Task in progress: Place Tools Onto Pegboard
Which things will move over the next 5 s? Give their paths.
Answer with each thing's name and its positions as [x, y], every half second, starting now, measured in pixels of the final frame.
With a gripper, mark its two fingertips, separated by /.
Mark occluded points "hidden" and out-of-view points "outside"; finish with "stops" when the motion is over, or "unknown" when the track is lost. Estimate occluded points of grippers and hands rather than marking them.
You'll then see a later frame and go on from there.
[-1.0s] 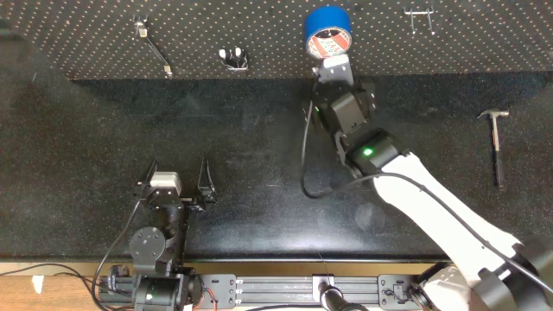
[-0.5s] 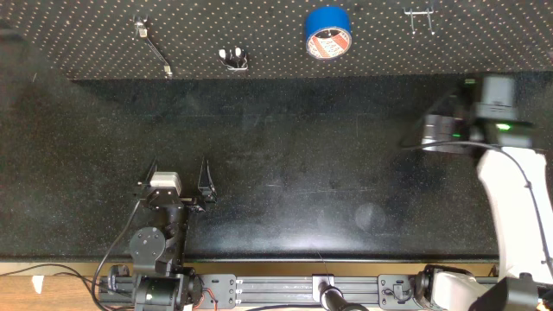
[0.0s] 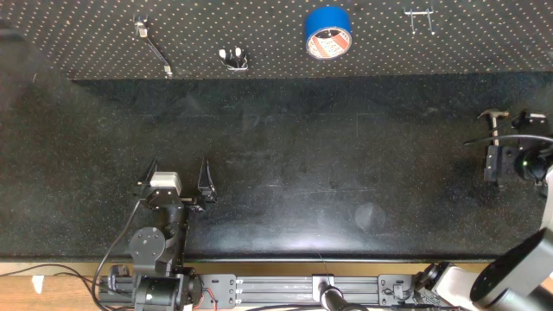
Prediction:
claw hammer with black handle: [497, 148] [497, 148] [492, 147] [475, 115] [451, 63] [432, 33] [421, 36] stops
right gripper: [486, 157]/[529, 159] [475, 161]/[515, 161] [482, 160]/[502, 159] [472, 129]/[480, 128] [446, 79]/[454, 78] [426, 52]/[434, 52] [414, 60]/[423, 60] [409, 63]/[430, 62] [404, 74]/[451, 72] [420, 125]/[467, 130] [409, 145]/[456, 147]

